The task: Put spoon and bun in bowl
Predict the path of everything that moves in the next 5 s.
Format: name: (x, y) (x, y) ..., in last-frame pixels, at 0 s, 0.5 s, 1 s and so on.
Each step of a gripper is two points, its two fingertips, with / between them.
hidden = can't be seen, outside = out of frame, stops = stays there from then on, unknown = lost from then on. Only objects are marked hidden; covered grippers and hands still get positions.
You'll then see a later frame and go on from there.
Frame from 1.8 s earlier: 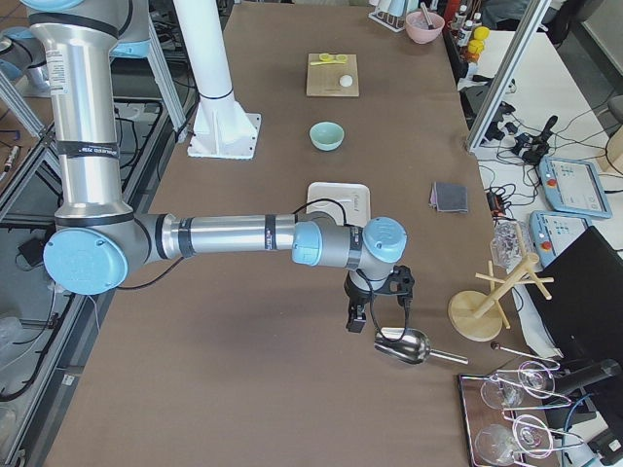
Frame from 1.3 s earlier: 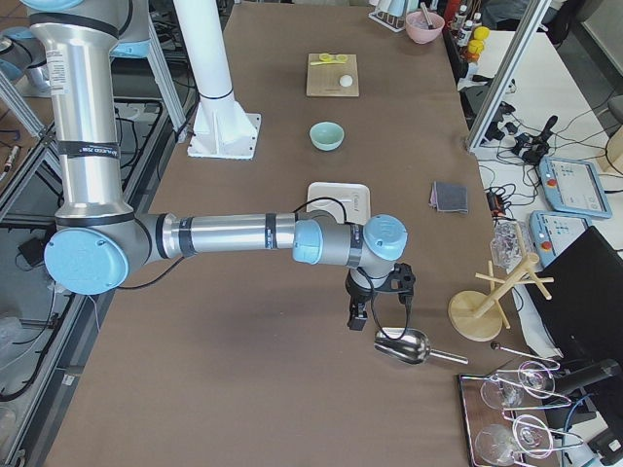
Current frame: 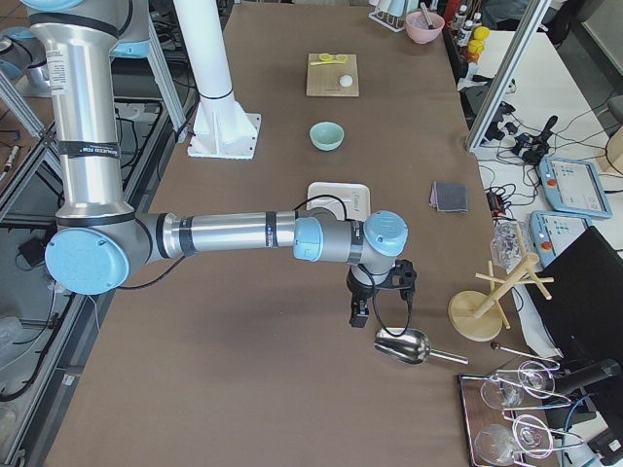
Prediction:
white spoon: (329, 202) hidden hidden hidden hidden (329, 202) (329, 202) (329, 202) (329, 202) (337, 178) (346, 149)
robot's left gripper: outside outside outside (373, 9)/(366, 17) (373, 36)/(365, 42) (368, 51)/(359, 57) (367, 54)/(358, 59) (367, 54)/(358, 59) (367, 54)/(358, 60) (367, 55)/(358, 60) (364, 62)/(354, 69)
robot's right gripper: (353, 288)/(353, 321) (355, 285)/(356, 318) (365, 257)/(369, 288) (365, 230)/(375, 257) (358, 204)/(369, 228) (346, 184)/(356, 205) (333, 190)/(341, 209) (331, 198)/(336, 211) (332, 199)/(334, 203) (345, 182)/(346, 186) (358, 145)/(357, 150)

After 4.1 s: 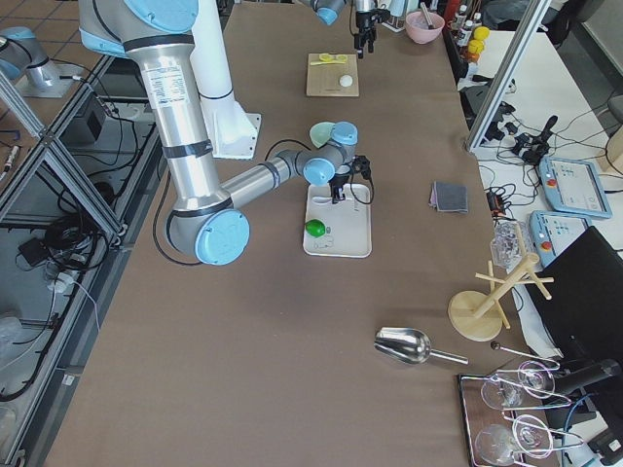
white spoon: (329, 202) (338, 174) (347, 145) (349, 129) (343, 127) (338, 124) (332, 129) hidden hidden hidden hidden
round white bun: (346, 81) hidden hidden hidden hidden hidden (358, 68) hidden hidden hidden hidden
robot's left gripper: (367, 54)/(358, 60) (368, 55)/(358, 60) (362, 64)/(353, 70) (353, 70)/(343, 76) (348, 76)/(338, 81) (346, 79)/(342, 81) (355, 69)/(353, 71) (356, 66)/(355, 66) (353, 72)/(353, 73) (332, 102)/(331, 103) (324, 124)/(323, 125)
robot's right gripper: (333, 198)/(334, 202) (348, 177)/(349, 181) (357, 142)/(357, 146) (351, 126)/(350, 130) (347, 123)/(347, 127) (342, 122)/(341, 126) (333, 128)/(332, 132) (332, 126)/(331, 134) (350, 115)/(346, 135) (355, 140)/(355, 162) (358, 154)/(358, 176)

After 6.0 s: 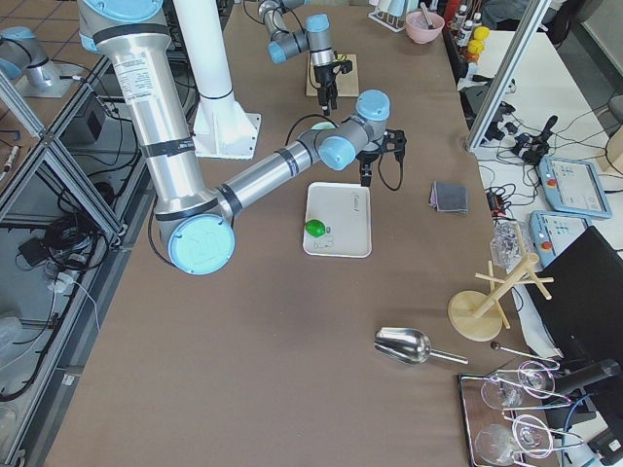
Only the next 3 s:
robot's left gripper: (334, 109)/(327, 115) (355, 61)/(349, 71) (367, 28)/(364, 39) (363, 9)/(361, 19) outside outside outside
robot's right gripper: (363, 162)/(363, 186) (358, 228)/(362, 256) (356, 286)/(363, 317) (357, 312)/(362, 345) (344, 323)/(345, 358) (345, 312)/(344, 347) (346, 286)/(345, 319)

